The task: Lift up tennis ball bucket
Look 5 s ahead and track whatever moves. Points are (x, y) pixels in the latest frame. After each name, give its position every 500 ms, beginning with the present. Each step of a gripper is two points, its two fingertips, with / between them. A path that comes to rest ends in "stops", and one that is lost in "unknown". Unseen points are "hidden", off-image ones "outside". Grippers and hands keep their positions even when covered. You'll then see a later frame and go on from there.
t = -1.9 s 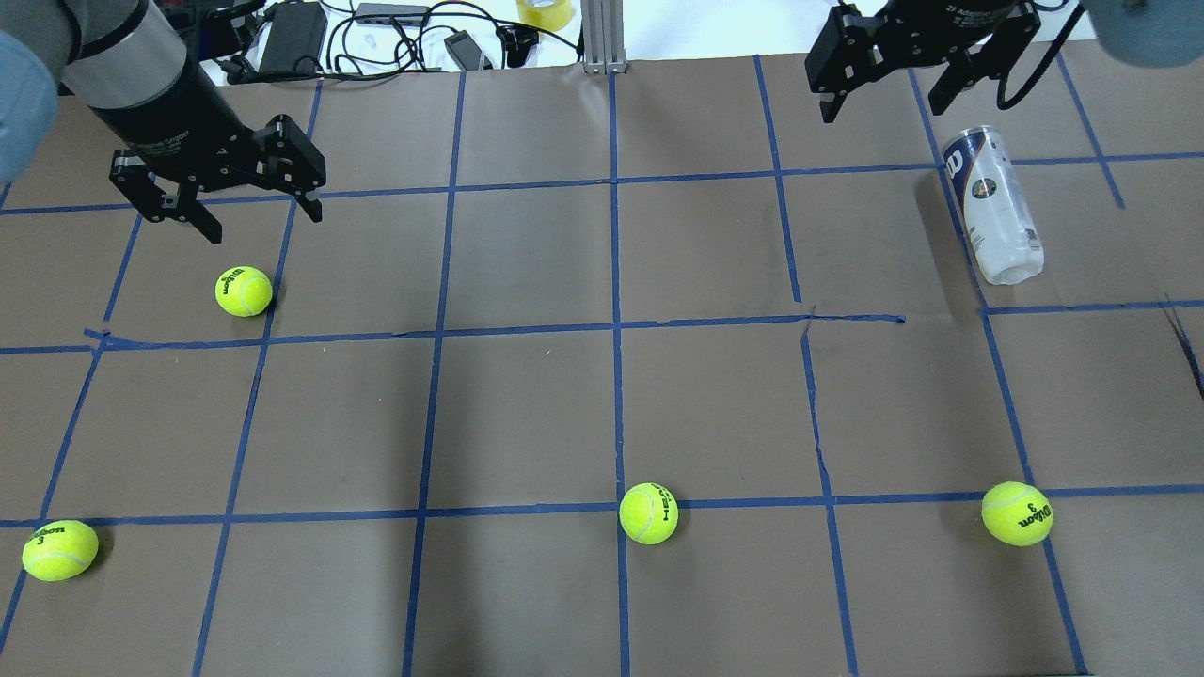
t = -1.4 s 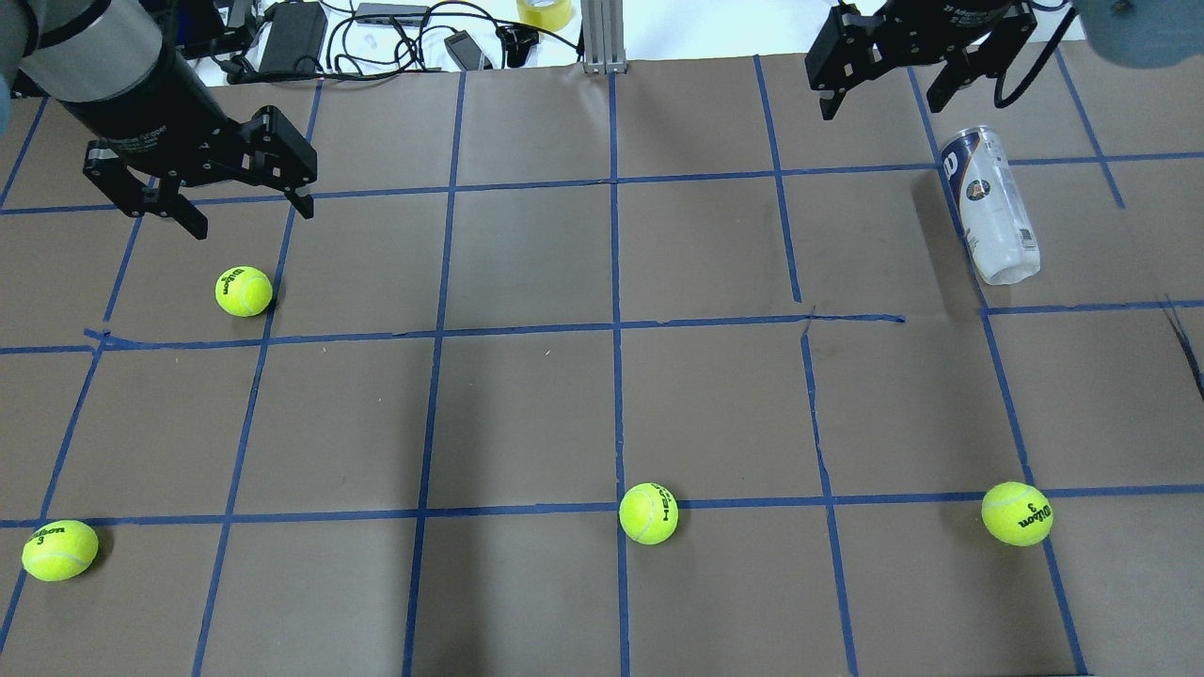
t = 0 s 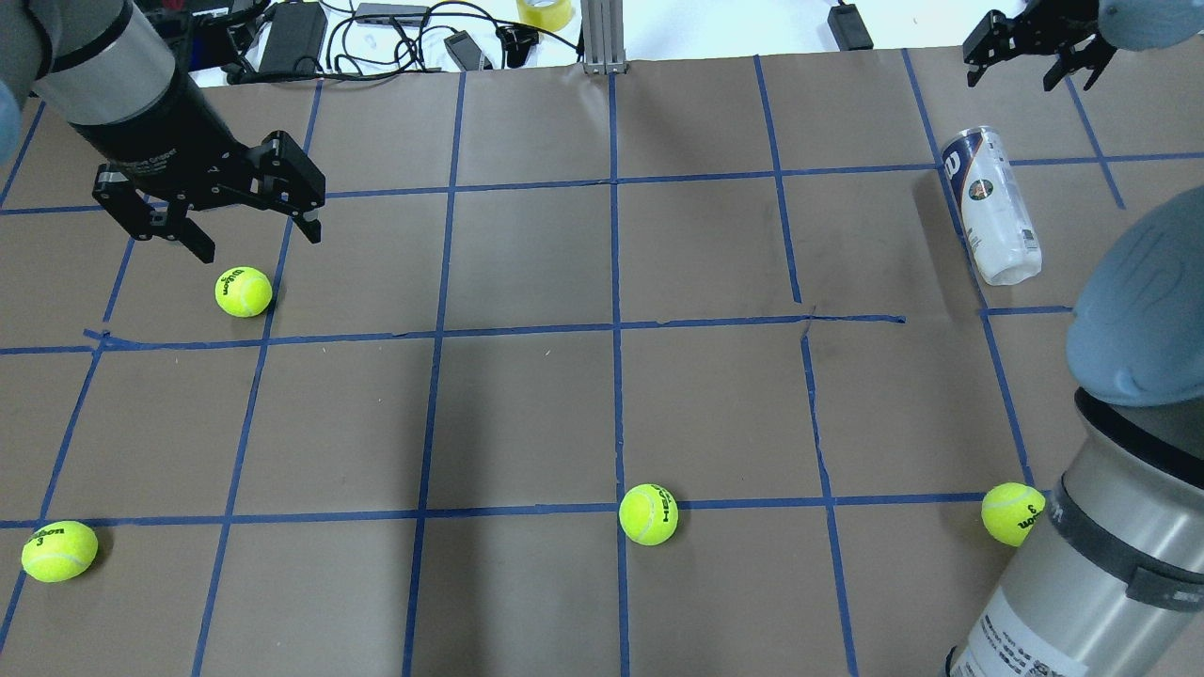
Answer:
white and blue tennis ball can: (993, 203) (993, 203) (993, 203) (993, 203) (996, 205) (1001, 205) (971, 173) (849, 161) (758, 186) (670, 221) (609, 254)
robot's left gripper: (216, 254)/(314, 235) (216, 259)/(314, 240) (216, 260)/(314, 241) (220, 268)/(317, 249) (224, 276)/(319, 257) (227, 275)/(322, 255) (227, 275)/(322, 255) stops
robot's right gripper: (974, 78)/(1045, 83) (955, 123)/(1019, 122) (939, 145)/(999, 144) (934, 157)/(992, 155) (941, 155)/(994, 153) (945, 147)/(997, 145) (884, 112)/(939, 100) (752, 125)/(800, 98) (659, 173)/(692, 132) (574, 229)/(591, 181) (516, 279)/(526, 230)

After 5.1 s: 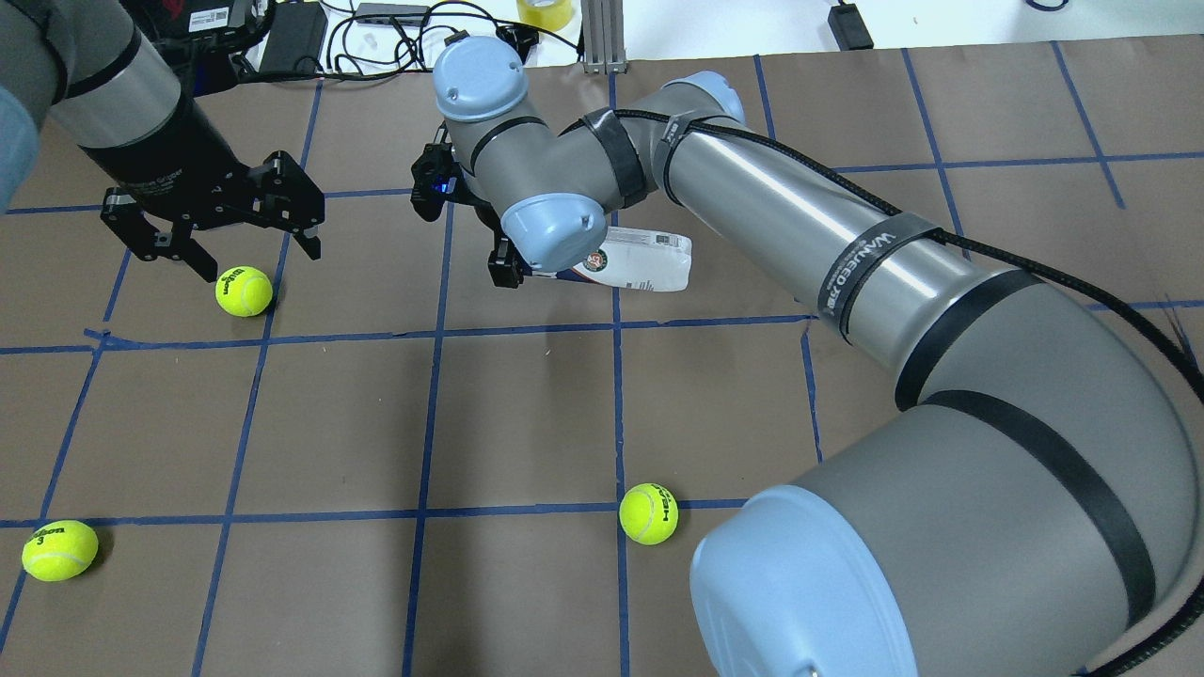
white and blue tennis ball can: (606, 256) (588, 265) (583, 277) (579, 279) (574, 282) (570, 284) (570, 284) (570, 284) (574, 281) (574, 268) (514, 231)
robot's left gripper: (217, 273)/(312, 252) (216, 273)/(312, 252) (216, 274)/(311, 253) (216, 272)/(311, 252) (223, 261)/(314, 240) (326, 236)/(397, 207) (418, 240)/(471, 207) (483, 263)/(529, 233) (509, 278)/(552, 253) (525, 245)/(538, 235) (467, 165)/(471, 163)
robot's right gripper: (512, 283)/(522, 234) (506, 297)/(510, 248) (498, 307)/(503, 255) (498, 278)/(511, 219) (585, 194)/(611, 141) (698, 136)/(750, 90) (796, 125)/(882, 77) (832, 108)/(934, 79) (888, 103)/(991, 84) (884, 106)/(991, 94) (847, 113)/(956, 107)

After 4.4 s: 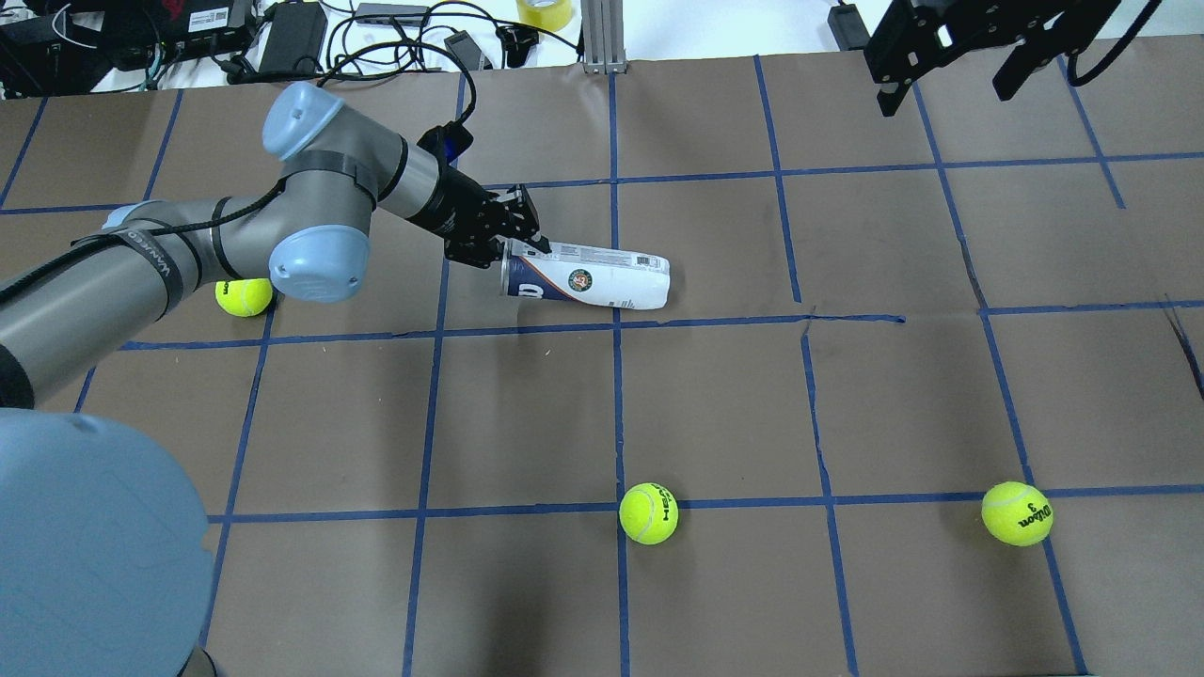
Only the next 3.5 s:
white and blue tennis ball can: (585, 275) (526, 238) (467, 202) (463, 194) (481, 204) stops
robot's left gripper: (525, 258)/(544, 245) (481, 180)/(485, 178) (442, 139)/(446, 138) (476, 149)/(480, 148) (493, 170)/(499, 170) (490, 172)/(520, 169) (456, 121)/(537, 110) (387, 114)/(475, 101)
robot's right gripper: (888, 106)/(994, 92) (850, 112)/(960, 105) (840, 124)/(948, 117) stops

